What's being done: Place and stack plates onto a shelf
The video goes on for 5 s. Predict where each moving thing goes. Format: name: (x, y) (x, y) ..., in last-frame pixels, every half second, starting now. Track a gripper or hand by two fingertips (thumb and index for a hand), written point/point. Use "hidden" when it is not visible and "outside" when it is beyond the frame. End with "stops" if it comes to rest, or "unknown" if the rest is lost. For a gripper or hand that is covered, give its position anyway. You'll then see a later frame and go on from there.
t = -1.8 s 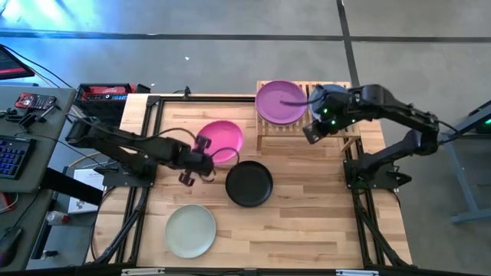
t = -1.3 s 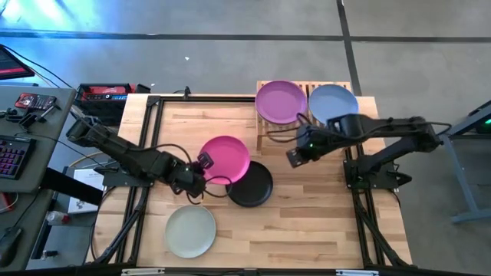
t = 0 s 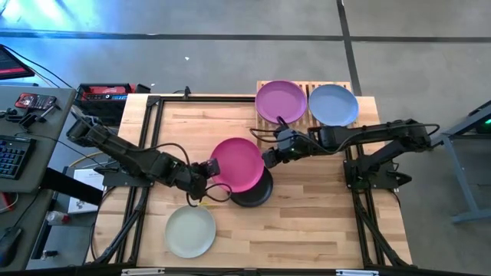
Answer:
pink plate: (237, 165) (242, 161) (243, 161) (249, 160) (255, 160) (274, 134) (301, 101) (326, 81) (342, 86) (344, 97) (336, 99)
robot's left gripper: (215, 169)/(214, 170) (220, 167)/(220, 167) (221, 167)/(221, 168) (223, 168)/(221, 169) (219, 160)/(217, 163) (215, 150)/(215, 155) (214, 138)/(214, 143) (210, 127)/(211, 132) (206, 120)/(208, 124) stops
robot's right gripper: (262, 157)/(266, 156) (262, 157)/(266, 155) (265, 156)/(265, 156) (267, 157)/(267, 157) (275, 153)/(275, 153) (295, 132)/(295, 132) (324, 99)/(324, 99) (348, 85)/(348, 85) (363, 95)/(363, 95) (364, 109)/(364, 109) (356, 109)/(356, 109)

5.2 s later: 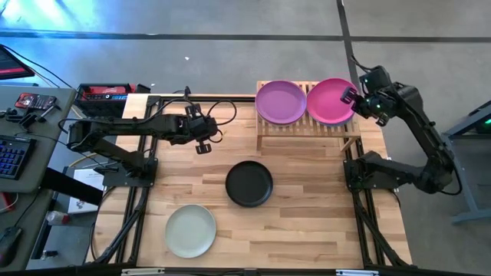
robot's left gripper: (207, 122)/(209, 127) (207, 122)/(209, 127) (209, 122)/(210, 127) (215, 131)/(216, 136) (217, 144)/(220, 147) (219, 159)/(222, 162) (208, 189)/(208, 194) (204, 198)/(202, 203) (202, 202)/(199, 206) (200, 203)/(198, 207) (197, 205)/(197, 206)
robot's right gripper: (353, 109)/(353, 109) (353, 108)/(355, 109) (353, 105)/(357, 108) (335, 106)/(339, 108) (320, 120)/(324, 120) (305, 135)/(309, 134) (294, 158)/(298, 156) (282, 167)/(286, 164) stops

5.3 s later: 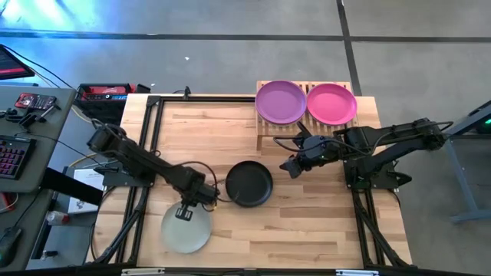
pale green plate: (186, 227) (209, 203) (226, 187) (236, 182) (238, 183) (241, 183) (248, 185) (262, 176) (288, 149) (317, 116) (336, 96)
robot's left gripper: (194, 202)/(194, 202) (202, 175)/(202, 175) (211, 164)/(211, 164) (219, 162)/(219, 162) (222, 161)/(222, 162) (225, 160)/(226, 163) (225, 163)/(227, 167) (226, 163)/(227, 167) (227, 149)/(229, 153) (234, 134)/(236, 138) (233, 123)/(235, 127)
robot's right gripper: (280, 167)/(284, 165) (275, 166)/(280, 163) (257, 174)/(262, 170) (254, 173)/(259, 170) (258, 173)/(258, 172) (260, 173)/(260, 173) (266, 175)/(266, 175) (278, 166)/(278, 166) (307, 138)/(307, 138) (338, 113)/(338, 113) (360, 98)/(360, 98)

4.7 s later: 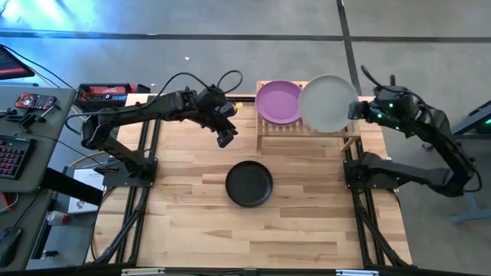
pale green plate: (328, 103) (341, 90) (338, 97) (333, 98) stops
robot's left gripper: (235, 129)/(237, 133) (228, 124)/(230, 128) (224, 125)/(225, 129) (224, 125)/(225, 129) (224, 125)/(225, 129) (224, 125)/(225, 129) (215, 128)/(216, 133) (208, 125)/(209, 130) stops
robot's right gripper: (349, 106)/(349, 106) (361, 100)/(361, 100) (358, 106)/(358, 106) (351, 108)/(351, 108) (348, 107)/(352, 110) (351, 106)/(356, 110) (316, 114)/(320, 116) (286, 144)/(291, 145) (272, 166)/(278, 166) (269, 176)/(274, 176) (267, 181)/(272, 180)

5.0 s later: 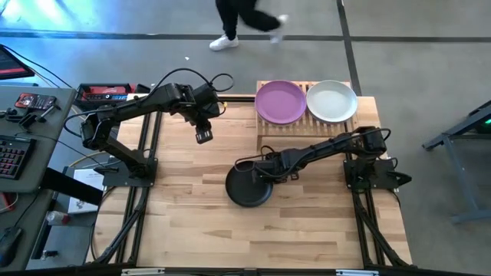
black plate: (249, 183) (249, 183) (250, 183) (259, 171) (287, 134) (324, 97) (341, 87) (334, 95) (333, 96) (332, 98) (331, 100)
human hand: outside outside (101, 101)/(106, 105) (101, 102)/(106, 107) (97, 96)/(103, 100) (84, 70)/(94, 74) outside outside outside outside outside
robot's right gripper: (267, 181)/(272, 180) (268, 184)/(269, 184) (270, 179)/(270, 179) (280, 170)/(280, 170) (309, 136)/(309, 136) (345, 109)/(345, 109) (357, 103)/(357, 103) (352, 108)/(352, 108) (352, 108)/(352, 108) (352, 106)/(355, 108) (352, 98)/(356, 101)

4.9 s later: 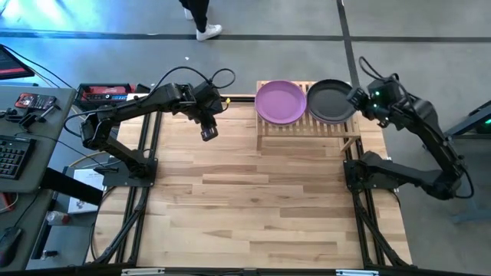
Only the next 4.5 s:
robot's left gripper: (214, 120)/(215, 125) (214, 120)/(216, 125) (214, 120)/(216, 125) (216, 119)/(218, 124) (217, 119)/(219, 122) (221, 125)/(223, 129) (221, 142)/(222, 147) (196, 161)/(195, 167) (187, 167)/(186, 173) (188, 170)/(186, 175)
robot's right gripper: (353, 103)/(357, 106) (335, 96)/(340, 97) (337, 106)/(343, 107) (337, 104)/(342, 105) (326, 85)/(331, 85) (296, 106)/(299, 103) (277, 129)/(279, 125) (261, 145)/(263, 140) stops

